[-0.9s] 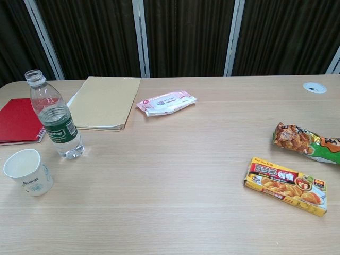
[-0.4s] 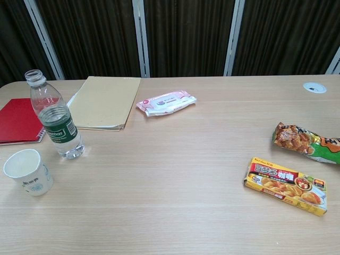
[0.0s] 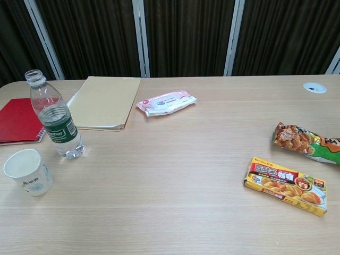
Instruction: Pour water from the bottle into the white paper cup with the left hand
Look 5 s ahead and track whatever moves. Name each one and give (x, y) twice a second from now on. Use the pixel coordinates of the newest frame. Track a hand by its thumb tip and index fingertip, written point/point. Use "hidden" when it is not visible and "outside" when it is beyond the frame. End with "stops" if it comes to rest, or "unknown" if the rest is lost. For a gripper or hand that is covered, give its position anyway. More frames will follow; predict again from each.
clear plastic water bottle with green label: (56, 118) (56, 118) (62, 117) (62, 118) (57, 96) (34, 68) (0, 96) hidden (1, 132) (1, 130) (1, 127)
left robot hand: outside (46, 129)/(40, 82) (74, 130)/(74, 86) (74, 125)/(78, 108) (67, 101)/(76, 95) (42, 77)/(54, 72) (1, 115)/(11, 111) (0, 133)/(1, 131) (0, 140)/(12, 128) (0, 131)/(12, 122) (0, 125)/(12, 118)

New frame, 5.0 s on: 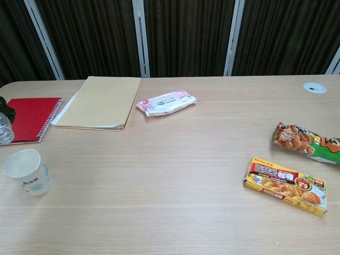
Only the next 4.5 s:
clear plastic water bottle with green label: (1, 127) (0, 122) (0, 120) (0, 110) (28, 75) (74, 77) (95, 104) (103, 123) stops
left robot hand: (0, 125)/(12, 118) (0, 120)/(11, 113) (0, 120)/(10, 114) (0, 115)/(8, 110) (33, 81)/(44, 76) (82, 83)/(94, 79) (104, 112)/(114, 107) (117, 125)/(122, 100) (109, 121)/(111, 82) (53, 91)/(64, 37)

